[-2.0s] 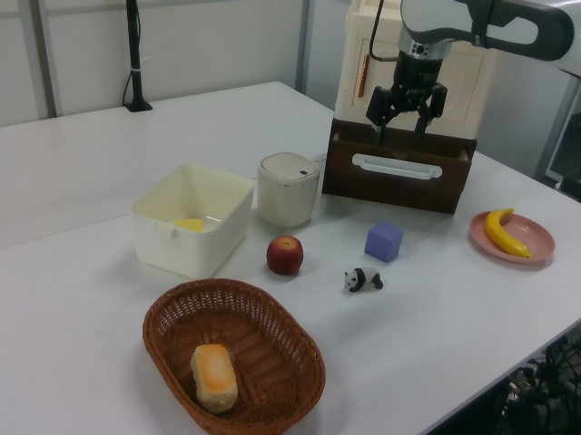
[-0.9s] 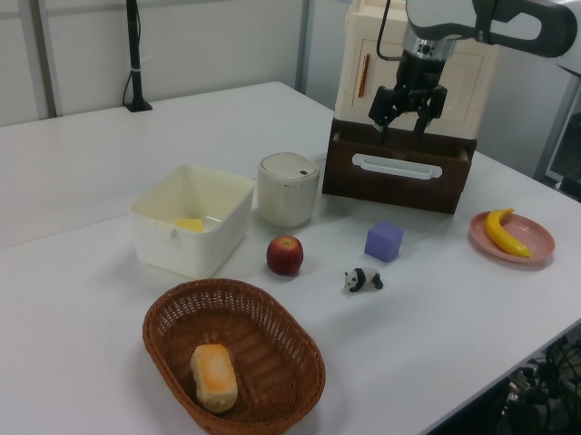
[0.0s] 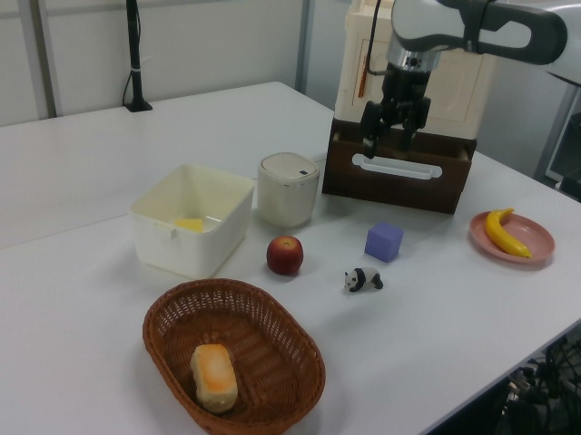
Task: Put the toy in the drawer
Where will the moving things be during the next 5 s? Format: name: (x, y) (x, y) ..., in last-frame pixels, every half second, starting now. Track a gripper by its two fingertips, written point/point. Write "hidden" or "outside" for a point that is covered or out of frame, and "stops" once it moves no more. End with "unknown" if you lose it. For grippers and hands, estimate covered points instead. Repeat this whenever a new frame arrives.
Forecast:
black and white panda toy: (364, 279) (364, 279) (364, 279) (364, 279) (364, 279) (364, 279) (364, 279) (358, 262) (346, 220) (353, 174) (375, 145)
gripper: (403, 149)/(370, 156) (391, 172)/(367, 187) (395, 198)/(395, 220) (375, 235)/(385, 259) (360, 244)/(365, 271) (356, 257)/(361, 284) (354, 269)/(360, 291) (355, 273)/(357, 286) (342, 228)/(337, 240) (351, 170)/(341, 177) (375, 139)/(363, 144)

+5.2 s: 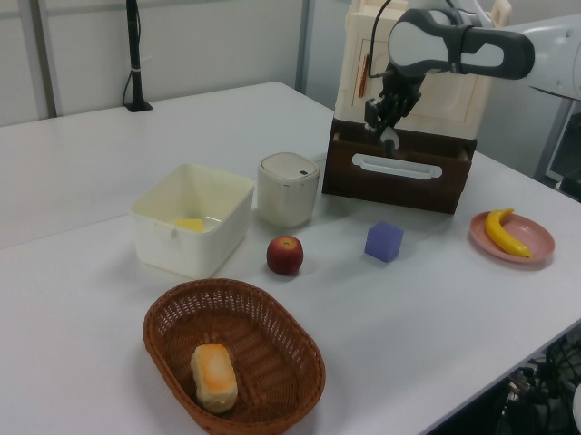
black and white panda toy: (385, 138) (400, 121) (406, 116) (405, 120) (405, 128) (404, 134) (401, 140) (398, 149) (396, 156) (397, 160) (397, 161)
gripper: (384, 135)/(372, 139) (403, 116)/(389, 119) (408, 112)/(394, 115) (408, 115)/(394, 119) (407, 122)/(393, 127) (405, 126)/(393, 133) (402, 133)/(390, 141) (402, 133)/(386, 144) (404, 132)/(379, 150) (397, 131)/(372, 149) (372, 148)/(368, 151)

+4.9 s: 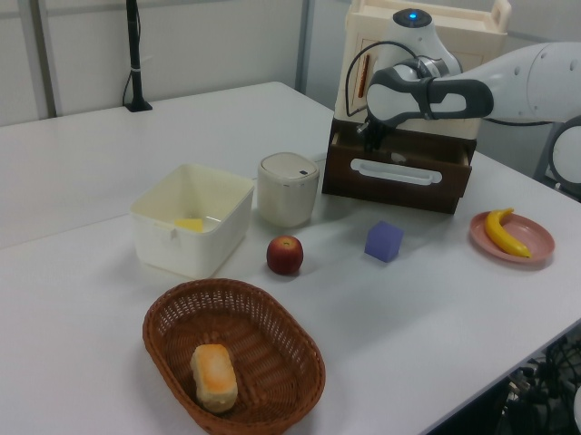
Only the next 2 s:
gripper: (377, 147)/(369, 151) (378, 132)/(378, 132) (377, 158)/(367, 160) (384, 148)/(352, 156) (406, 131)/(371, 137)

